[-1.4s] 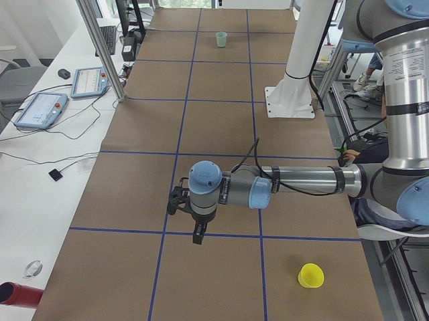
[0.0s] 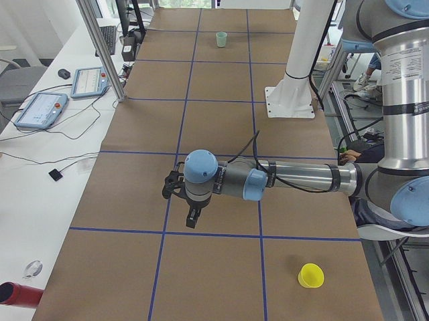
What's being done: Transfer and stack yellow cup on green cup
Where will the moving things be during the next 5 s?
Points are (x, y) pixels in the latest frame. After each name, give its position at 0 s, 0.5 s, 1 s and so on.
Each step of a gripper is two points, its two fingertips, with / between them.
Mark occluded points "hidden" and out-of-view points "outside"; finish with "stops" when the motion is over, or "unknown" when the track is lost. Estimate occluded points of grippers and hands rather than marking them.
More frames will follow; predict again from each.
robot's left gripper: (193, 222)/(201, 199) (176, 209)/(187, 188) (167, 205)/(180, 185) (161, 209)/(171, 188) (159, 211)/(158, 190) (176, 223)/(164, 205) (209, 230)/(185, 222) (252, 241)/(223, 245) (287, 254)/(260, 270) (297, 254)/(277, 275) (300, 244)/(285, 265)

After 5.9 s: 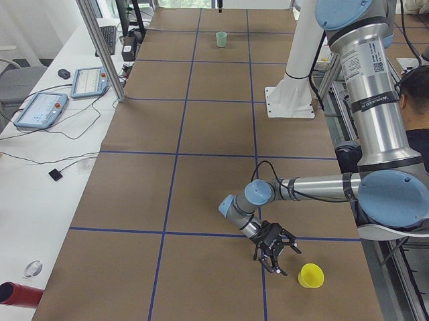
yellow cup: (310, 276) (310, 276) (311, 276) (313, 276) (316, 278) (319, 282) (323, 286) (323, 300) (305, 314) (283, 320) hidden
robot's left gripper: (300, 254)/(287, 274) (306, 262)/(294, 283) (310, 260)/(301, 281) (316, 264)/(308, 287) (319, 269)/(313, 292) (321, 273)/(316, 291) (326, 277)/(320, 295) (338, 296)/(328, 314) outside outside outside

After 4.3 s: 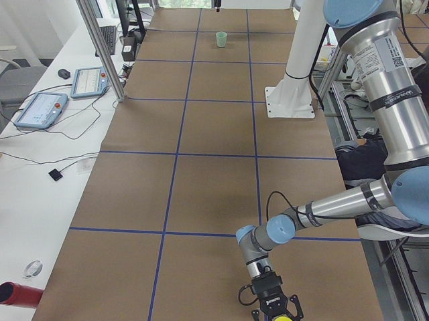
yellow cup: (283, 320) hidden hidden (179, 292) (176, 253) (171, 195) (166, 136) (170, 105) (182, 96) (194, 87) (201, 83)
robot's left gripper: outside outside outside outside/(182, 310) (164, 271)/(161, 252) (149, 197)/(156, 183) (149, 135)/(161, 127) (174, 102)/(187, 97) (195, 89)/(207, 86) (196, 90)/(208, 88) (195, 85)/(207, 84)
robot's right gripper: (220, 16)/(218, 11) (220, 16)/(218, 12) (220, 16)/(218, 12) (218, 15)/(216, 11) (216, 15)/(214, 11) (215, 14)/(213, 11) (208, 12)/(205, 9) (201, 12)/(197, 10) (192, 23)/(189, 22) (196, 39)/(195, 39) (208, 55)/(207, 55)

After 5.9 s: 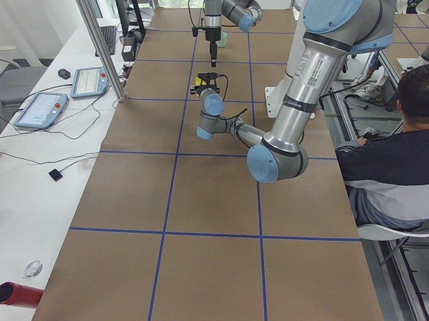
yellow cup: (202, 82) (205, 79) (207, 77) (210, 74) (210, 74) (210, 74) (210, 75) (210, 76) (210, 76) (209, 76) (207, 74)
robot's left gripper: (196, 86)/(208, 86) (199, 86)/(211, 86) (204, 83)/(216, 82) (206, 79)/(218, 79) (206, 78)/(218, 78) (206, 79)/(218, 78) (206, 80)/(218, 79) stops
robot's right gripper: (211, 65)/(211, 62) (207, 66)/(208, 63) (205, 66)/(206, 62) (207, 68)/(207, 64) (210, 71)/(210, 67) (210, 72)/(210, 68) (209, 75)/(209, 71) (209, 76)/(209, 73) (210, 76)/(210, 75) (209, 76)/(209, 76) (208, 73)/(208, 73)

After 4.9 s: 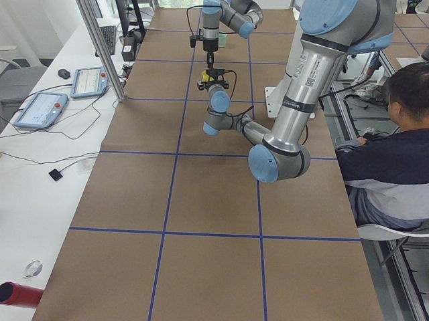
yellow cup: (208, 76) (202, 66) (196, 57) (190, 47) (193, 39) (197, 31) (203, 26) (211, 26) (220, 26) stops
robot's left gripper: (204, 81)/(220, 81) (201, 85)/(217, 83) (189, 97)/(204, 91) (175, 118)/(189, 110) (170, 153)/(183, 144) (175, 198)/(184, 180) (186, 233)/(194, 211) (194, 241)/(201, 217) stops
robot's right gripper: (208, 74)/(208, 74) (204, 63)/(204, 63) (195, 52)/(195, 52) (191, 43)/(191, 42) (192, 34)/(192, 34) (197, 28)/(197, 27) (203, 22)/(203, 22) (214, 23)/(214, 22) (222, 26)/(221, 25) stops

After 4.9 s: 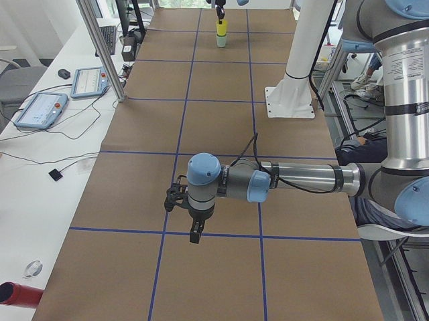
yellow cup: (222, 28) (220, 28) (219, 29) (220, 32) (221, 35) stops
robot's left gripper: (196, 239)/(204, 216) (198, 240)/(205, 217) (198, 240)/(205, 217) (198, 240)/(205, 217) (199, 241)/(206, 218) (202, 243)/(208, 220) (204, 246)/(210, 222) (206, 247)/(211, 223) (206, 246)/(211, 222) stops
robot's right gripper: (222, 28)/(222, 27) (221, 28)/(221, 27) (220, 28)/(220, 28) (221, 28)/(220, 27) (221, 28)/(219, 26) (218, 22)/(216, 17) (218, 8)/(216, 3) (223, 5)/outside stops

